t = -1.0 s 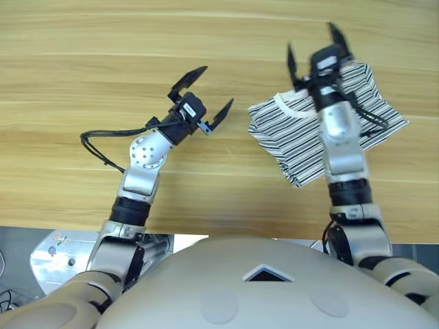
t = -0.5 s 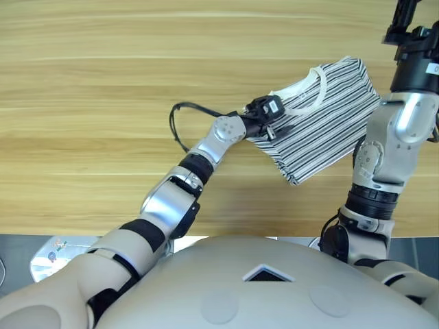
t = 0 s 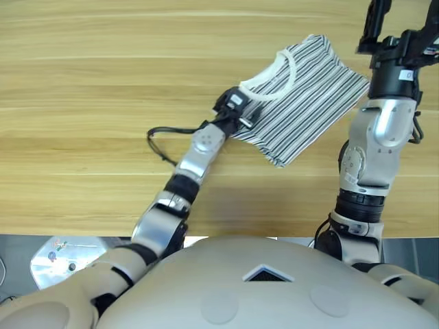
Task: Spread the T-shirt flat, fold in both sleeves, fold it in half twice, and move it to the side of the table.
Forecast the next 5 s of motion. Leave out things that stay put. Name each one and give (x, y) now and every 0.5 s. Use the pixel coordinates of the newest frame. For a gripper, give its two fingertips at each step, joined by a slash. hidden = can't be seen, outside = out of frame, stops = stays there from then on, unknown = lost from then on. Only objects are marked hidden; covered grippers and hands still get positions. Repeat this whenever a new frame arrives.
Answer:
black and white striped T-shirt: (296, 101) (252, 159) (252, 159) (247, 145) (243, 137) (242, 138) stops
left gripper: (240, 90)/(263, 106) (193, 162)/(220, 174) (204, 117)/(244, 141) (190, 108)/(228, 129) (149, 111)/(182, 135) (169, 158)/(171, 184) (189, 156)/(186, 182) (203, 161)/(199, 185) (206, 169)/(202, 184) (206, 181)/(204, 184) (205, 184)/(203, 188)
right gripper: (383, 0)/(438, 0) (350, 29)/(397, 25) (330, 170)/(355, 147) (295, 116)/(316, 85) (311, 97)/(339, 73) (306, 175)/(316, 151) (293, 179)/(299, 155) (281, 193)/(284, 168) (277, 195)/(279, 170) (276, 195)/(275, 174) (276, 196)/(275, 183)

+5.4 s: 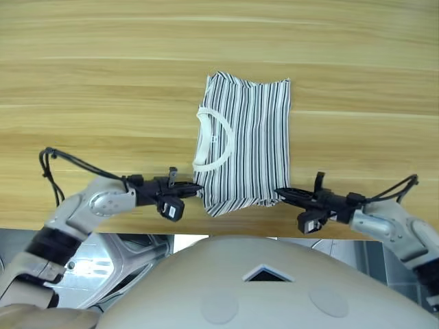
black and white striped T-shirt: (244, 143) (246, 135) (247, 127) (246, 119) (246, 119) (251, 113) (273, 80) (372, 86) (388, 91) (389, 91) (385, 90)
left gripper: (204, 187)/(202, 191) (203, 160)/(203, 163) (204, 132)/(205, 136) (194, 101)/(200, 108) (139, 73)/(164, 76) (115, 56)/(149, 51) (118, 56)/(151, 49) (90, 77)/(121, 65) (91, 85)/(121, 73) (143, 55)/(174, 53) (167, 56)/(198, 55)
right gripper: (276, 197)/(274, 191) (286, 160)/(284, 151) (290, 124)/(290, 112) (272, 90)/(282, 74) (255, 70)/(277, 47) (245, 107)/(258, 83) (282, 71)/(295, 61) (385, 83)/(398, 75) (377, 78)/(393, 71) (285, 53)/(310, 49) (297, 69)/(325, 67)

